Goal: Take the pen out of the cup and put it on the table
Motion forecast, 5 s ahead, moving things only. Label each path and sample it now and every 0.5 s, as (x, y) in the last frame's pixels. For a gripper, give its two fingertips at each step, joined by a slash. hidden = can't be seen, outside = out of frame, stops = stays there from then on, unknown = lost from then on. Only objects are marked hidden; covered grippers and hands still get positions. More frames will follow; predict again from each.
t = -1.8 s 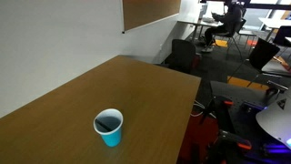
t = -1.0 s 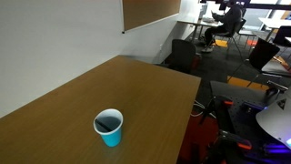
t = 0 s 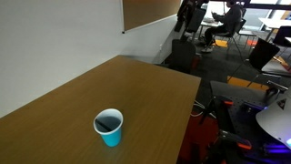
gripper: (176, 31)/(181, 41) (163, 46)/(168, 57) (150, 63)/(153, 78) (144, 72)/(147, 88) (142, 73)/(144, 89) (132, 81)/(132, 99) (127, 91)/(126, 111) (121, 101)/(119, 123) (115, 106)/(113, 122) (112, 111)/(110, 123) (108, 114)/(106, 123)

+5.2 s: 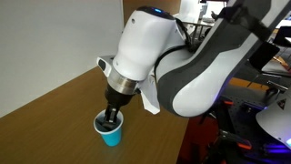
black pen: (105, 127) (105, 127) (105, 127) (105, 127) (104, 127) (101, 129) (99, 126) (98, 119) (87, 101) (81, 69) (108, 64)
gripper: (107, 114)/(105, 124) (106, 117)/(104, 126) (105, 120)/(104, 128) (106, 122)/(104, 128) (104, 125)/(104, 127) (101, 128)/(101, 130) (100, 125)/(100, 128) (98, 116)/(97, 119) (86, 98)/(85, 101) (79, 64)/(77, 66) (108, 58)/(106, 59)

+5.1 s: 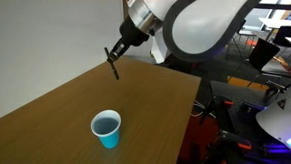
black pen: (112, 63) (125, 66) (132, 73) (135, 80) (136, 83) (135, 87) (134, 91) (132, 95) (131, 98) (131, 101) (130, 104)
gripper: (111, 59)/(109, 60) (125, 61)/(124, 62) (130, 69)/(129, 70) (134, 77)/(133, 78) (135, 80)/(134, 81) (134, 84)/(133, 86) (132, 90)/(131, 91) (131, 94)/(130, 95) (130, 92)/(125, 98) (127, 79)/(119, 92) (128, 68)/(120, 83)

